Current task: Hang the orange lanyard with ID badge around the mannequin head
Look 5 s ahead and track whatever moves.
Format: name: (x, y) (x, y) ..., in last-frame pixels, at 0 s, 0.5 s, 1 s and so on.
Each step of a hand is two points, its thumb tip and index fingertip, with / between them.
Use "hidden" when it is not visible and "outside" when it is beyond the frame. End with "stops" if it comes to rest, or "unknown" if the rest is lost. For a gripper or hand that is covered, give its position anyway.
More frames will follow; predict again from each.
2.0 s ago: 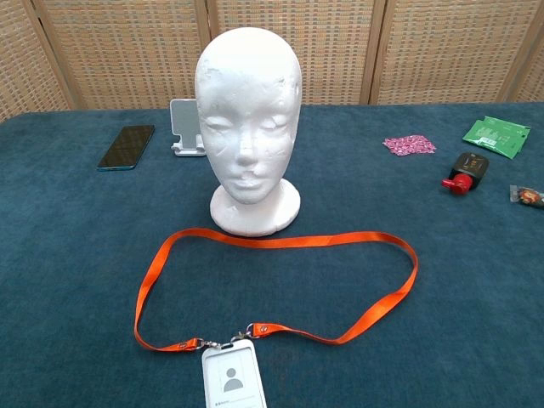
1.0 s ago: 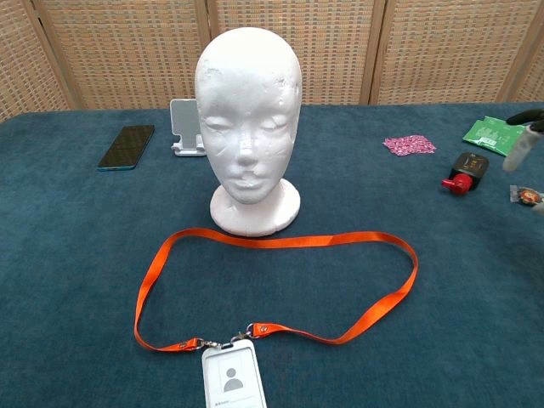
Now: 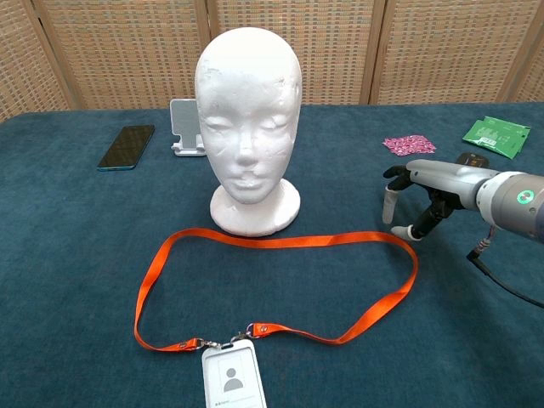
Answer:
left robot hand: outside outside outside outside (40, 203)/(84, 108) (139, 231)/(171, 187) (180, 247)/(199, 223) (183, 236)/(200, 215) (191, 239)/(204, 221) (194, 237)/(199, 230) (188, 234)/(192, 230)
right robot hand: (394, 230)/(387, 221) (384, 240)/(379, 230) (379, 243)/(382, 235) (381, 240)/(388, 235) (382, 239)/(388, 233) (382, 239)/(388, 234) (381, 236)/(388, 231) (384, 236)/(390, 231) stops

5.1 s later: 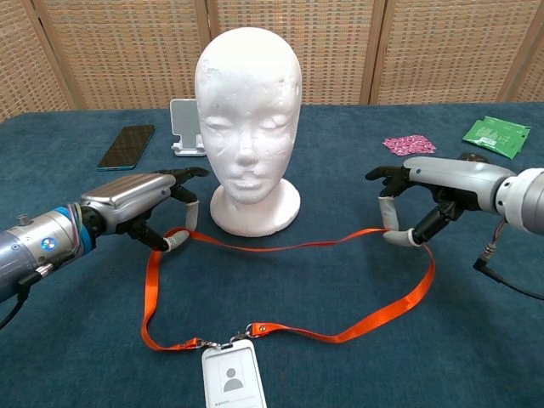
orange lanyard with ID badge: (266, 314) (259, 319) (258, 319) (258, 317) (254, 300) (248, 246) (254, 172) (263, 132) (262, 137) (259, 168) (258, 200)
left robot hand: (187, 234)/(190, 229) (162, 229)/(166, 224) (152, 219)/(157, 216) (148, 207)/(154, 203) (147, 169)/(154, 165) (149, 97)/(156, 92) (153, 33)/(159, 29) (162, 7)/(166, 3) (171, 26)/(174, 22) (183, 62)/(188, 38) (180, 78)/(183, 9)
right robot hand: (385, 235)/(392, 229) (370, 248)/(377, 242) (375, 253)/(382, 247) (386, 256)/(393, 248) (384, 225)/(392, 216) (381, 108)/(390, 99) outside outside outside (369, 33)/(373, 20) (379, 47)/(378, 14)

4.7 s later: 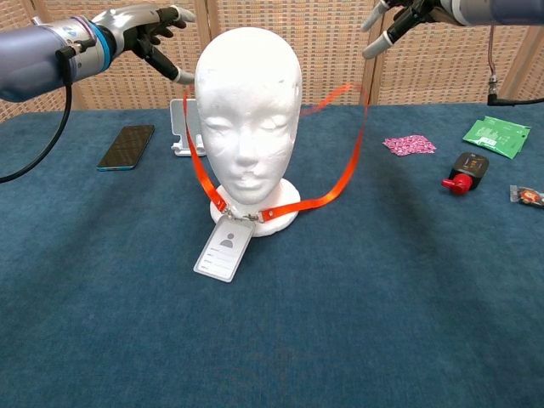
orange lanyard with ID badge: (258, 190) (258, 206) (258, 209) (258, 209) (258, 209) (258, 209) (258, 209) (259, 211) (261, 219) (266, 237) (275, 253)
left robot hand: (193, 80)/(194, 19) (172, 76)/(175, 3) (54, 93)/(48, 0) outside outside outside outside outside outside outside outside
right robot hand: (366, 55)/(365, 28) (387, 42)/(387, 5) (472, 62)/(466, 0) (513, 139)/(469, 102) (433, 219)/(380, 204) (337, 264)/(286, 244) (283, 290)/(236, 268) (272, 292)/(230, 274) (274, 300)/(234, 287) (296, 322)/(253, 317) (339, 340)/(292, 347)

